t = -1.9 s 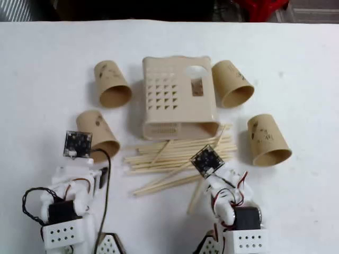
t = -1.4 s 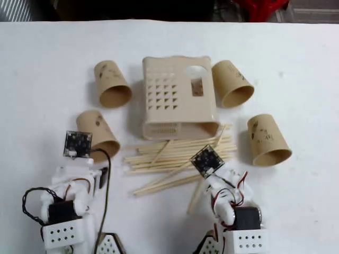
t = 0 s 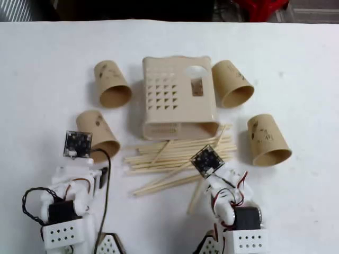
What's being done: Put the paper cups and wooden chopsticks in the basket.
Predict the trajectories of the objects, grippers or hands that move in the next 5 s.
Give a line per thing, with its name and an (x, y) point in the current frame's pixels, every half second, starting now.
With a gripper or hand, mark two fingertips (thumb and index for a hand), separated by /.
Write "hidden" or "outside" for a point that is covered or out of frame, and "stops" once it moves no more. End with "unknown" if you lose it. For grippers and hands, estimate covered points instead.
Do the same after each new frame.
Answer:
right gripper: (224, 184)/(228, 181) (224, 184)/(228, 181) (224, 184)/(228, 181) (224, 184)/(228, 181) (224, 184)/(228, 181) (224, 184)/(228, 181) (224, 184)/(228, 181) (224, 184)/(229, 181) (226, 184)/(230, 181) (226, 168)/(231, 165) (227, 143)/(233, 139)

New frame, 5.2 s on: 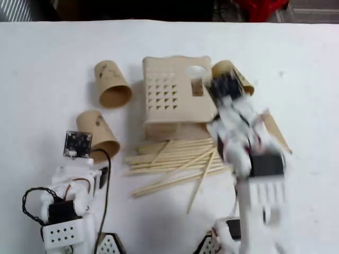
beige plastic basket: (180, 98) (180, 98) (180, 98) (180, 107) (179, 97) (174, 66) (172, 40) (163, 40) (160, 50) (169, 63) (180, 70)
brown paper cup: (232, 84) hidden (232, 84) (232, 84) (233, 84) (238, 83) (243, 81) (249, 80) (253, 79) stops
brown paper cup: (112, 85) (112, 85) (112, 85) (99, 85) (87, 85) stops
wooden chopstick: (206, 169) (206, 169) (206, 169) (216, 179) (222, 185) stops
wooden chopstick: (178, 131) (178, 131) (178, 131) (181, 132) (167, 123) (158, 117) stops
right gripper: (227, 132)/(233, 129) (201, 91)/(224, 84) (200, 94)/(222, 87) (203, 93)/(216, 89) (208, 80)/(215, 79) (211, 57)/(217, 57) (207, 29)/(213, 28) (197, 25)/(204, 24) (192, 27)/(200, 26) (200, 42)/(210, 38) (211, 53)/(231, 48)
human hand: outside outside outside outside outside outside (233, 253)/(222, 249) (205, 252)/(190, 237) (200, 253)/(183, 242) outside outside

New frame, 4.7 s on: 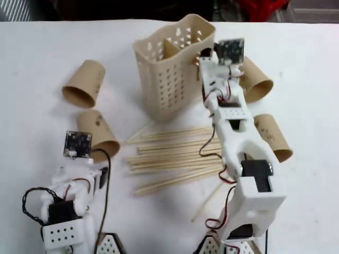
beige plastic basket: (174, 66) (184, 73) (186, 64) (186, 60) (186, 61) (185, 63) (181, 67) (177, 71) (170, 59) (171, 72) (166, 70)
right gripper: (207, 50)/(216, 45) (214, 56)/(241, 50) (218, 73)/(243, 65) (218, 88)/(240, 77) (222, 75)/(244, 63) (224, 56)/(245, 46) (217, 52)/(235, 45) (211, 47)/(225, 44) (201, 35)/(210, 33) (207, 49)/(215, 48) (200, 46)/(208, 44)

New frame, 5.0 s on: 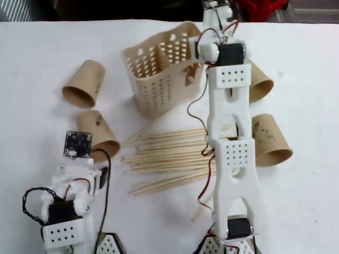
beige plastic basket: (166, 70) (166, 65) (170, 75) (174, 88) (174, 94) (176, 104) (179, 92) (173, 81) (179, 83) (186, 86) (189, 87)
wooden chopstick: (159, 119) (159, 119) (159, 119) (160, 120) (163, 126) (166, 132) stops
right gripper: (200, 46)/(208, 44) (201, 41)/(209, 39) (208, 65)/(216, 62) (212, 89)/(220, 86) (213, 105)/(219, 101) (213, 116)/(220, 113) (213, 91)/(220, 87) (207, 78)/(215, 75) (214, 79)/(226, 75) (222, 81)/(237, 76) (224, 82)/(244, 74)

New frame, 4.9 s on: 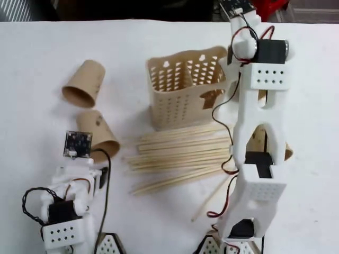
beige plastic basket: (189, 87) (189, 87) (189, 87) (189, 87) (189, 87) (189, 87) (189, 87) (189, 87) (196, 88) (190, 87) (190, 87)
brown paper cup: (270, 140) (270, 140) (269, 140) (269, 140) (273, 143) (274, 146) (250, 117) (213, 50) (212, 53) (201, 48) (203, 54)
right gripper: (225, 82)/(244, 75) (238, 108)/(261, 97) (259, 143)/(284, 129) (270, 163)/(295, 147) (268, 158)/(286, 148) (272, 150)/(283, 149) (266, 115)/(274, 113) (233, 35)/(243, 35) (226, 41)/(235, 40) (217, 37)/(226, 37) (221, 45)/(229, 45)

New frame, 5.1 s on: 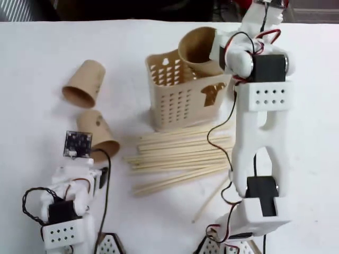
brown paper cup: (204, 56) (208, 69) (208, 69) (207, 69) (207, 69) stops
brown paper cup: hidden (252, 79) (252, 79) (252, 79) (252, 79) (252, 79) (249, 79) (248, 79) (254, 80) (257, 80) (226, 59)
right gripper: (221, 47)/(230, 47) (229, 59)/(245, 60) (266, 89)/(288, 79) (270, 93)/(293, 77) (265, 86)/(289, 69) (266, 91)/(294, 79) (262, 92)/(289, 81) (257, 92)/(275, 85) (266, 90)/(273, 89) (274, 83)/(281, 82) (248, 60)/(257, 58)

